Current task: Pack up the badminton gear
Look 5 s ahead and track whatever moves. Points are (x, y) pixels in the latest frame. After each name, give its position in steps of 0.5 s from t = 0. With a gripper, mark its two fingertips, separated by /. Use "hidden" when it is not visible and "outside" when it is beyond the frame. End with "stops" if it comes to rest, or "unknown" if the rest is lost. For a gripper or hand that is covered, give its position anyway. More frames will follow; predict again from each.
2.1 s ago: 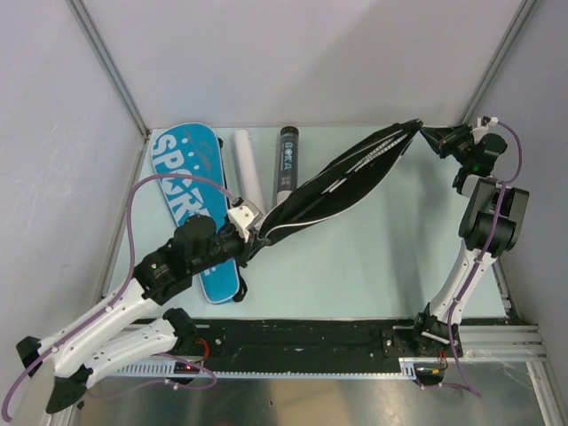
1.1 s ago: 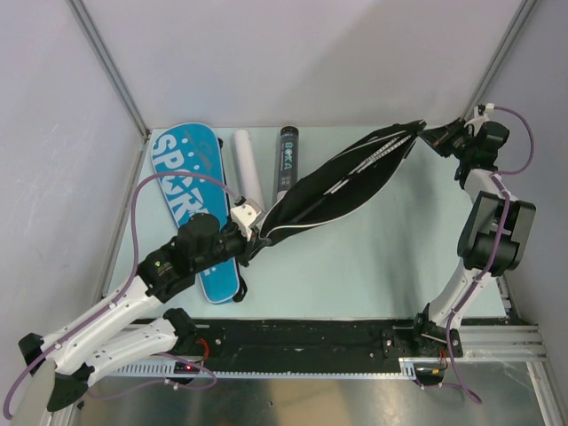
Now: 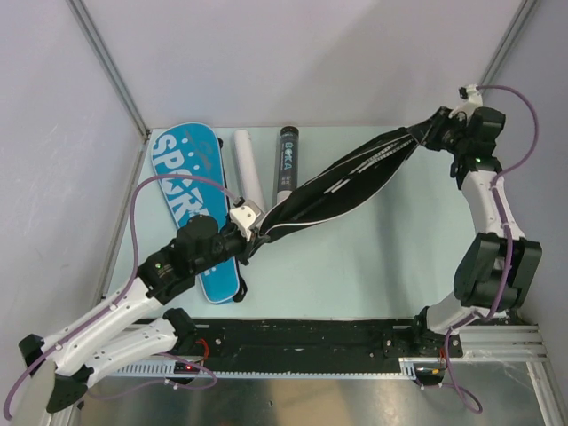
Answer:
robot's right gripper: (411, 129)/(414, 130) (430, 139)/(438, 137) (418, 142)/(426, 137) (415, 138)/(420, 135) (427, 144)/(427, 144) (413, 146)/(413, 146) (391, 152)/(391, 152) (424, 151)/(433, 149) (417, 149)/(428, 148) (413, 149)/(422, 150) (415, 149)/(423, 150)

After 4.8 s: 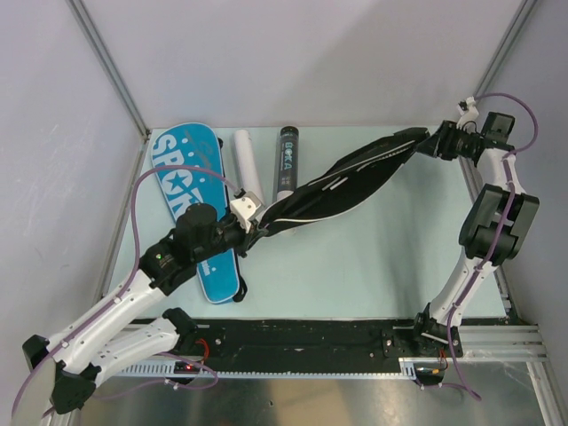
black racket bag: (345, 180) (345, 180) (345, 180) (344, 180) (342, 179) (338, 179) (339, 175) (338, 170) (335, 162) (331, 155) (332, 162)
robot's left gripper: (265, 227)/(267, 229) (265, 227)/(266, 228) (265, 226)/(266, 228) (265, 226)/(266, 228) (264, 225)/(265, 227) (260, 229)/(261, 230) (258, 224)/(260, 225) (261, 223)/(262, 224) (267, 218)/(269, 219) (267, 221)/(268, 221) (256, 217)/(271, 225)
robot's right gripper: (415, 149)/(423, 150) (413, 150)/(420, 152) (413, 146)/(418, 148) (414, 148)/(415, 149) (414, 150)/(414, 150) (406, 142)/(406, 142) (409, 133)/(409, 133) (377, 145)/(377, 145) (320, 173)/(320, 173) (289, 187)/(289, 187) (293, 198)/(293, 198)

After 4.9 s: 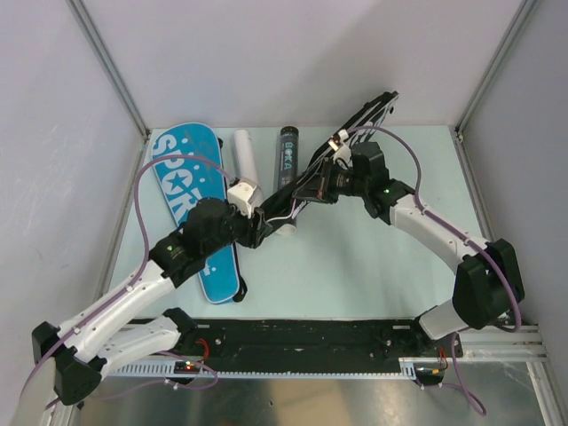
black racket bag: (331, 161) (335, 174) (337, 185) (337, 190) (338, 192) (341, 191) (347, 188) (353, 185) (355, 179) stops
robot's left gripper: (257, 217)/(271, 225) (265, 191)/(279, 201) (279, 195)/(290, 207) (291, 216)/(297, 223) (295, 228)/(295, 228) (298, 214)/(298, 214) (289, 205)/(289, 205) (266, 216)/(277, 222) (265, 229)/(275, 254) (285, 226)/(293, 252) (291, 232)/(292, 235)
robot's right gripper: (293, 196)/(293, 196) (293, 216)/(293, 216) (295, 223)/(295, 223) (299, 230)/(299, 230) (301, 231)/(301, 231) (312, 231)/(312, 231) (323, 230)/(323, 230) (333, 218)/(333, 218) (341, 208)/(341, 208) stops

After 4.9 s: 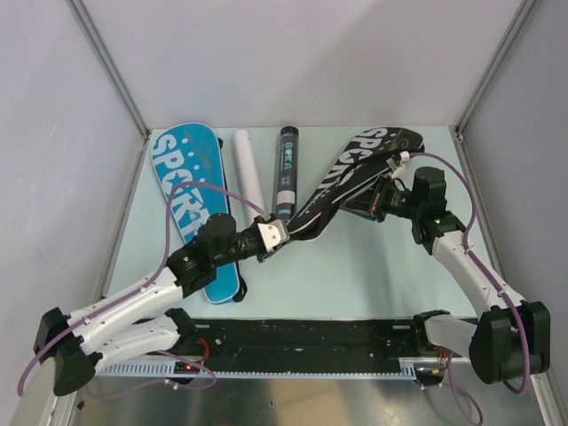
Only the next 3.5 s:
black racket bag: (356, 177) (354, 174) (354, 170) (356, 169) (359, 179) (364, 193) stops
robot's left gripper: (290, 230)/(293, 238) (287, 229)/(287, 229) (285, 227)/(285, 227) (289, 222)/(289, 222) (291, 221)/(297, 231) (281, 214)/(300, 242) (237, 191)/(267, 213) (188, 195)/(222, 208)
robot's right gripper: (340, 205)/(340, 205) (316, 215)/(316, 215) (301, 219)/(301, 219) (293, 228)/(293, 228) (305, 234)/(305, 234) (343, 258)/(360, 267) (366, 237)/(391, 244) (394, 222)/(423, 224)

